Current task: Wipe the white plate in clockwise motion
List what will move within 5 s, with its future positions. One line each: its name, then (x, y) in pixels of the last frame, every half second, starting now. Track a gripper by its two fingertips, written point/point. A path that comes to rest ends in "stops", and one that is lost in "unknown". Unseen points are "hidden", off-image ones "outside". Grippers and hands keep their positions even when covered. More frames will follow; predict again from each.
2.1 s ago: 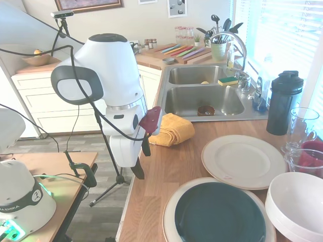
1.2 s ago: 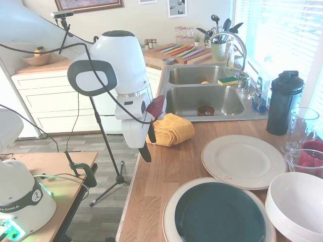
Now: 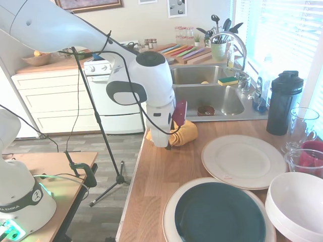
yellow towel: (173, 132) (171, 131) (171, 131) (172, 130) (172, 130) (171, 123) (196, 116) (222, 109) (230, 127) (239, 146) (243, 153)
robot gripper: (169, 149)/(171, 132) (165, 148)/(168, 131) (164, 146)/(167, 133) (165, 142)/(166, 135) (165, 140)/(166, 135) (165, 130)/(166, 125) (187, 123)/(187, 118) (209, 115)/(209, 110) (217, 134)/(217, 129) (225, 153)/(225, 148) (228, 162)/(228, 156)

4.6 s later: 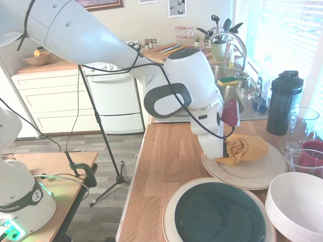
yellow towel: (241, 150) (244, 154) (247, 159) (244, 162) (223, 150) (223, 142) (240, 148) (261, 157) (256, 162) (236, 162) (223, 151)
robot gripper: (227, 157)/(227, 152) (228, 163)/(228, 157) (230, 169)/(229, 163) (227, 171)/(226, 165) (210, 158)/(210, 152) (211, 150)/(211, 145) (227, 155)/(227, 150) (245, 164)/(245, 158) (240, 171)/(240, 164) (220, 168)/(222, 162) (209, 158)/(211, 152)

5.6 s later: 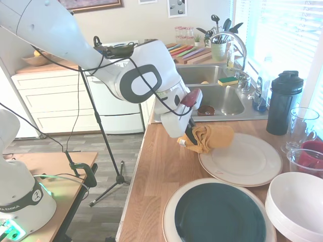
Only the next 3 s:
yellow towel: (208, 138) (195, 139) (182, 139) (169, 145) (163, 150) stops
robot gripper: (196, 145)/(198, 140) (183, 144)/(184, 139) (169, 144)/(171, 139) (156, 149)/(158, 143) (150, 154)/(152, 149) (148, 157)/(151, 150) (147, 159)/(152, 145)

